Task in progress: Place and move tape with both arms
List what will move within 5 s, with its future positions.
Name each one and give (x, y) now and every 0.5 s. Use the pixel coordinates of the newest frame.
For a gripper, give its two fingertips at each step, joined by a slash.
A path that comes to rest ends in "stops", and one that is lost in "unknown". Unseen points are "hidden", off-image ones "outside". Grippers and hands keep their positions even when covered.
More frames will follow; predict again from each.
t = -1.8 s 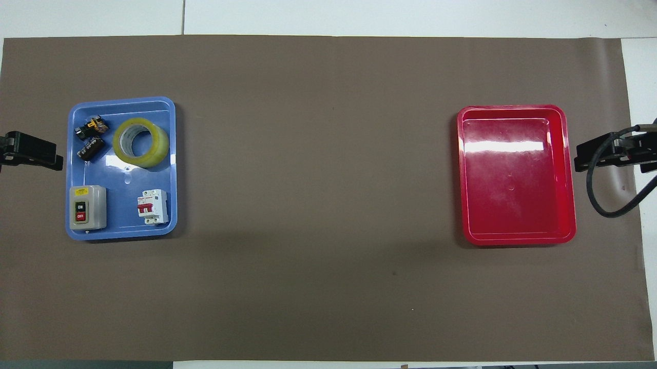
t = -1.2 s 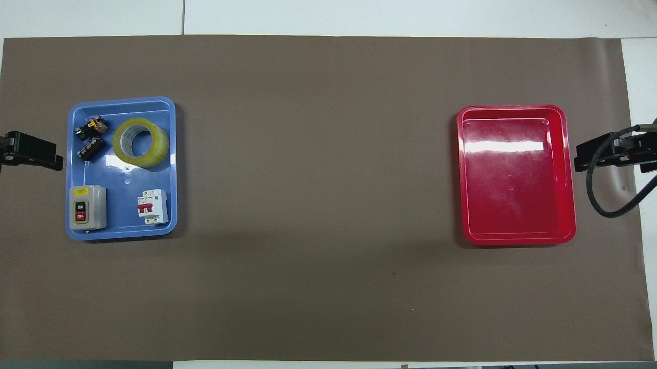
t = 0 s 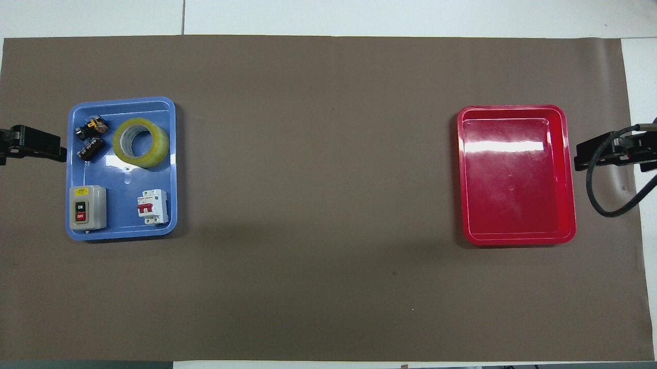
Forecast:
yellow tape roll: (141, 142) (141, 142) (141, 142) (141, 142) (141, 141) (142, 137) (147, 132) (237, 141) (306, 159) (324, 167) (326, 167)
robot's left gripper: (59, 154)/(1, 158) (103, 141)/(56, 144) (123, 125)/(83, 129) (129, 128)/(93, 133) (136, 138)/(115, 141) (129, 141)/(120, 142) (133, 133)/(123, 134) (230, 143)/(221, 145) (296, 164)/(288, 166) (323, 169)/(304, 174) (316, 156)/(281, 168)

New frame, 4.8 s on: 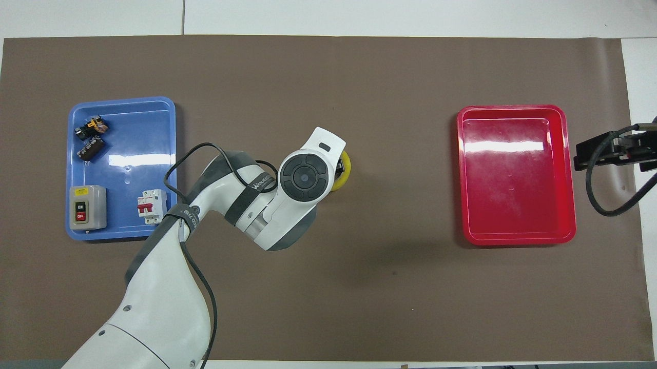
yellow tape roll: (326, 167) (326, 167) (326, 167) (326, 167) (326, 167) (326, 171) (327, 172) (341, 171) (413, 139) (495, 143) (507, 166)
robot's left gripper: (329, 165)/(295, 175) (268, 138)/(229, 149) (179, 136)/(135, 143) (106, 142)/(56, 148) (76, 152)/(23, 160) (73, 169)/(19, 177) (63, 156)/(7, 163) (61, 154)/(4, 162) (66, 160)/(10, 167) stops
robot's right gripper: (642, 164)/(580, 163) (642, 164)/(580, 163) (575, 154)/(520, 158) (419, 150)/(376, 157) (367, 159)/(330, 165) (359, 171)/(325, 181) (350, 172)/(330, 178) (361, 164)/(352, 166) (438, 137)/(428, 139) (517, 136)/(508, 140) (528, 157)/(521, 161)

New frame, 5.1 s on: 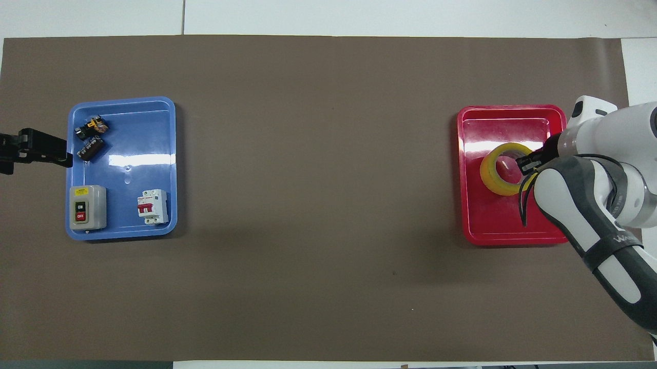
robot's right gripper: (527, 158)/(520, 162) (529, 161)/(522, 166) (540, 154)/(518, 166) (561, 134)/(518, 144) (607, 133)/(550, 131) (647, 158)/(585, 152) (638, 164)/(577, 157) (640, 162)/(579, 155) (651, 163)/(589, 155) (638, 163)/(577, 157) (641, 167)/(580, 162)

